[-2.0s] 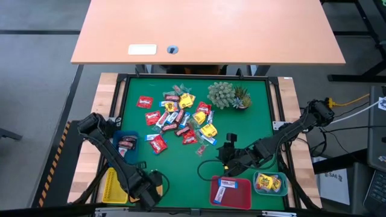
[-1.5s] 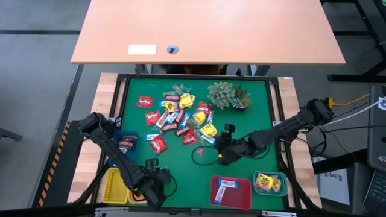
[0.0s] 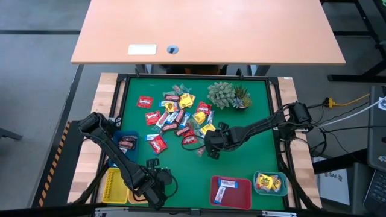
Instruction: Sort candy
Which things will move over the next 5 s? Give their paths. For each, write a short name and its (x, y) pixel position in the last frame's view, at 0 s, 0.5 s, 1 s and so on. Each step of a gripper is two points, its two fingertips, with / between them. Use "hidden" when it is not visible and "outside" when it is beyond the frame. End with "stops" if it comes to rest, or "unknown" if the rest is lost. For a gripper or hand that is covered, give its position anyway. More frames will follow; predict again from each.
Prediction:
blue and white candy bar: (207, 139) (207, 139) (207, 139) (207, 139) (207, 139) (207, 139) hidden hidden (229, 193) (230, 197) (231, 202)
robot's left gripper: (163, 179)/(163, 186) (163, 179)/(163, 186) (163, 179)/(163, 186) (163, 179)/(163, 186) (163, 179)/(163, 186) (163, 179)/(163, 186) (163, 179)/(163, 186) (163, 179)/(164, 187) (165, 179)/(166, 186) (165, 179)/(166, 186) (174, 171)/(176, 178)
robot's right gripper: (210, 142)/(212, 137) (210, 144)/(212, 139) (210, 143)/(211, 140) (209, 143)/(210, 141) (210, 142)/(211, 141) (212, 143)/(212, 143) (214, 151)/(214, 151) (221, 171)/(221, 171) (232, 196)/(232, 194) (234, 199)/(231, 192) (227, 192)/(224, 183)

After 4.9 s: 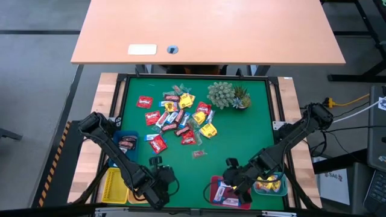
robot's left gripper: (169, 174)/(170, 182) (194, 162)/(196, 169) (200, 151)/(202, 158) (200, 146)/(203, 154) (201, 150)/(202, 154) (202, 156)/(203, 158) (197, 172)/(197, 175) (168, 193)/(168, 195) (152, 195)/(152, 198) (157, 184)/(159, 193) (161, 182)/(162, 190)
robot's right gripper: (227, 193)/(225, 184) (227, 192)/(224, 183) (227, 192)/(224, 183) (227, 192)/(224, 183) (227, 192)/(224, 183) (227, 192)/(224, 183) (227, 192)/(224, 183) (227, 192)/(224, 183) (225, 190)/(223, 181) (214, 168)/(214, 159) (209, 141)/(210, 133)

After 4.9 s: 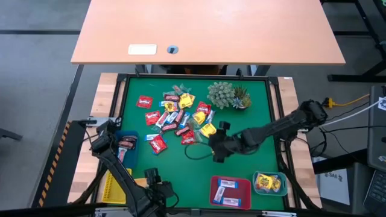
yellow candy packet: (209, 131) (209, 131) (209, 131) (208, 130) (209, 130) (220, 146) (235, 165) (253, 184) (267, 184) stops
robot's left gripper: (160, 181)/(162, 190) (162, 183)/(163, 192) (162, 184)/(164, 193) (163, 185)/(164, 194) (163, 185)/(164, 194) (163, 185)/(165, 194) (169, 188)/(171, 197) (178, 186)/(181, 195) (183, 181)/(186, 190) (182, 165)/(186, 173) (185, 146)/(189, 153)
robot's right gripper: (209, 144)/(211, 136) (208, 138)/(210, 131) (207, 138)/(208, 131) (207, 135)/(208, 133) (208, 134)/(208, 134) (210, 138)/(210, 138) (225, 165)/(225, 165) (258, 191)/(258, 191) (274, 191)/(274, 190) (274, 193)/(274, 187) (274, 193)/(273, 186)

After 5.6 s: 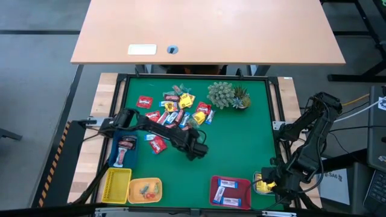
robot's left gripper: (182, 137)/(186, 143) (183, 137)/(187, 142) (186, 140)/(186, 141) (190, 147)/(190, 147) (166, 183)/(166, 183) (135, 209)/(135, 209) outside (113, 201)/(113, 201) (113, 200)/(116, 202) (124, 205)/(128, 207) (170, 192)/(173, 196)
robot's right gripper: (271, 191)/(271, 184) (271, 191)/(270, 184) (268, 189)/(267, 182) (265, 187)/(264, 180) (261, 187)/(260, 180) (258, 189)/(257, 182) (248, 181)/(247, 174) (239, 169)/(237, 163) (236, 166)/(235, 159) (229, 168)/(227, 162) (211, 153)/(210, 147)

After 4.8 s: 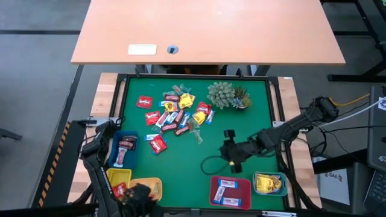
green candy in clear wrapper: (198, 137) (198, 137) (198, 137) hidden hidden (187, 153) (179, 165) (173, 175) hidden hidden hidden
robot's left gripper: (154, 197)/(157, 200) (180, 185)/(183, 188) (181, 183)/(184, 186) (178, 187)/(181, 191) (178, 187)/(181, 191) (173, 181)/(177, 185) (169, 179)/(172, 183) (172, 181)/(174, 185) (171, 183)/(174, 188) (170, 185)/(172, 189) (166, 189)/(169, 194)
robot's right gripper: (219, 157)/(218, 150) (203, 150)/(203, 144) (199, 139)/(200, 134) (195, 143)/(196, 138) (195, 142)/(195, 141) (191, 151)/(191, 151) (179, 172)/(179, 172) (166, 182)/(166, 182) (155, 190)/(155, 190) (155, 190)/(154, 189) (157, 189)/(157, 183)

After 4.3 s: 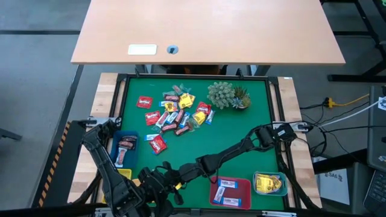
robot's left gripper: (170, 184)/(173, 189) (169, 187)/(171, 191) (166, 189)/(168, 193) (170, 169)/(172, 173) (175, 150)/(177, 154) (182, 132)/(185, 138) (183, 125)/(186, 131) (181, 128)/(183, 133) (182, 132)/(183, 134) (178, 141)/(178, 144) (163, 148)/(163, 151)
robot's right gripper: (155, 190)/(155, 190) (155, 188)/(155, 184) (168, 184)/(167, 179) (205, 172)/(204, 166) (241, 164)/(241, 158) (250, 153)/(251, 147) (249, 146)/(249, 141) (245, 150)/(246, 145) (242, 154)/(243, 149) stops

